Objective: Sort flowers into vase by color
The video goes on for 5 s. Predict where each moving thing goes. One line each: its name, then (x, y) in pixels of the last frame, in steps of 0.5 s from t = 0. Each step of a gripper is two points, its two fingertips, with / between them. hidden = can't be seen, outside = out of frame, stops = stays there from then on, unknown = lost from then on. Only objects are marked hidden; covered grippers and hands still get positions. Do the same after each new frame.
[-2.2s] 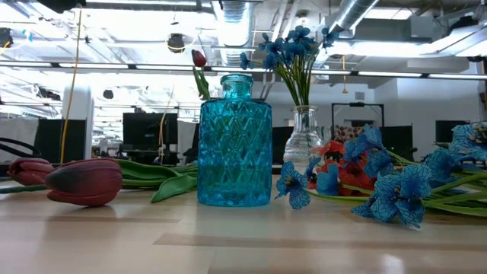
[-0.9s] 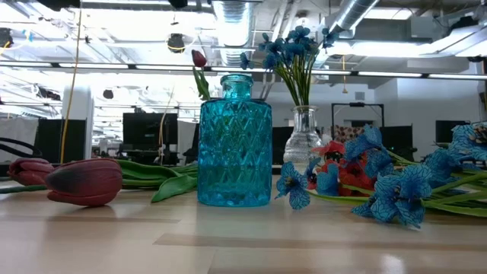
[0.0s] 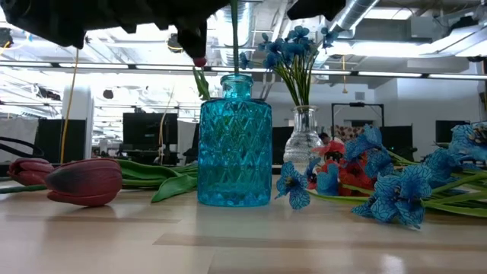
red flower bunch: (234, 30) (233, 42) (230, 50) (227, 53) stops
red flower bunch: (361, 169) (361, 169) (361, 169) (361, 169) (361, 169) (361, 169) (362, 169) (364, 170) (358, 168) (340, 164) (335, 150)
robot's left gripper: outside (246, 13)/(245, 9) (247, 25)/(242, 9) (232, 39)/(218, 13) (186, 56)/(168, 40) (163, 57)/(144, 42) stops
robot's right gripper: outside/(294, 16) outside/(296, 19) (307, 3)/(298, 22) (344, 50)/(330, 59) (352, 80)/(341, 84) (381, 141)/(366, 136) (373, 163)/(357, 156) (378, 181)/(361, 173) (383, 187)/(374, 183) (383, 181)/(382, 181) (390, 148)/(389, 148)

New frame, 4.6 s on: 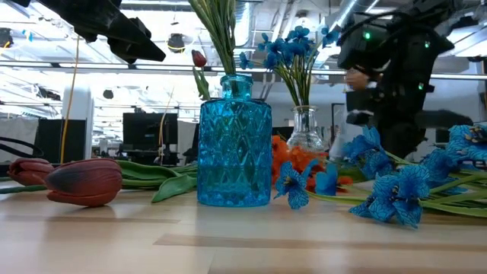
red flower bunch: (226, 55) (226, 55) (226, 55) (226, 55) (226, 55) (226, 55) (226, 55) (226, 55) (226, 56) (228, 58) (242, 59)
red flower bunch: (336, 164) (335, 147) (341, 80) (350, 15) (350, 15) (308, 16) (244, 20) (235, 25) (235, 33) (238, 39) (245, 46)
blue glass vase: (235, 145) (235, 145) (235, 145) (235, 145) (235, 145) (235, 145) (235, 145) (235, 145) (235, 146) (239, 147) (249, 148)
robot's left gripper: (163, 57)/(144, 41) (162, 57)/(145, 40) (163, 56)/(145, 39) (165, 56)/(149, 41) (166, 56)/(152, 43) (169, 52)/(156, 37) (171, 49)/(157, 34) stops
robot's right gripper: (382, 175)/(380, 175) (394, 143)/(392, 143) (395, 91)/(394, 91) (360, 18)/(360, 18) outside outside outside outside outside outside (244, 21)/(245, 22)

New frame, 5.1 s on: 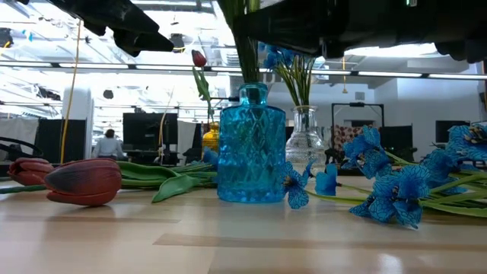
blue flower bunch: (148, 177) (148, 177) (148, 177) (148, 177) (148, 177) (148, 177) (149, 177) (150, 177) (151, 177) (156, 142) (161, 98)
dark red tulip: (119, 181) (119, 181) (119, 181) (119, 181) (119, 181) (119, 181) (120, 181) (120, 181) (121, 181) (119, 174) (116, 165)
robot's left gripper: (171, 47)/(158, 31) (171, 47)/(157, 31) (171, 47)/(157, 31) (171, 47)/(157, 32) (159, 76)/(148, 60) (153, 138)/(144, 134) (144, 169)/(136, 168) (140, 191)/(134, 195) (141, 186)/(138, 187) (140, 185)/(140, 185) (152, 123)/(152, 123)
robot's right gripper: (244, 25)/(244, 26) (243, 24)/(244, 27) (245, 14)/(248, 26) (295, 35)/(292, 46) (326, 52)/(321, 61) (326, 54)/(321, 63) (326, 54)/(321, 63) (327, 55)/(321, 63) (326, 55)/(321, 63) (326, 54)/(321, 62) (318, 37)/(314, 49)

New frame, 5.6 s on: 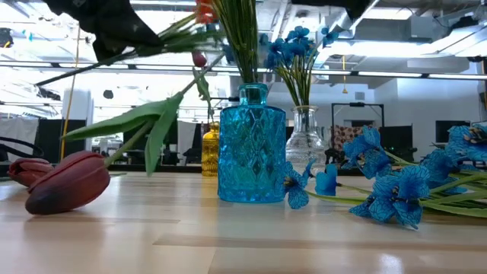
blue flower bunch: (167, 46) (154, 27) (142, 8) (175, 14) (208, 20) (232, 29) (237, 32) (241, 33) hidden hidden (346, 27)
dark red tulip: (113, 154) (117, 168) (121, 182) stops
robot's left gripper: (162, 45)/(162, 45) outside outside outside outside outside outside outside outside outside outside

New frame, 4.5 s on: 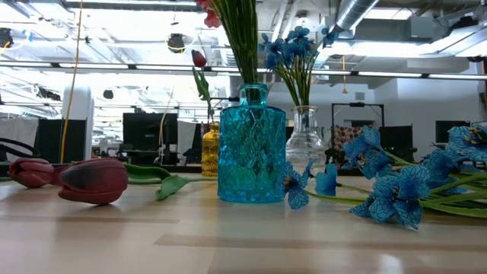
blue flower bunch: hidden (346, 27) (337, 30) (325, 37) (318, 50) (317, 53) (318, 53) (321, 59) stops
robot's left gripper: outside outside outside outside outside outside outside outside outside (183, 15)/(180, 3) (142, 66)/(132, 61)
robot's right gripper: outside outside (338, 4)/(339, 6) (322, 23)/(323, 25) (312, 47)/(313, 48) (311, 47)/(314, 48) (312, 38)/(320, 44) (314, 53)/(324, 59) (337, 58)/(344, 65) (370, 77)/(368, 88) (378, 83)/(375, 94)

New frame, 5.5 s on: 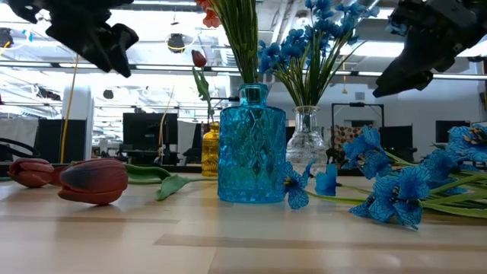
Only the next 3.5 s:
robot's left gripper: (127, 77)/(109, 72) (131, 125)/(107, 126) (117, 144)/(90, 149) (103, 143)/(73, 146) (101, 149)/(71, 152) (104, 160)/(75, 164) (102, 166)/(72, 170) (95, 179)/(75, 181)

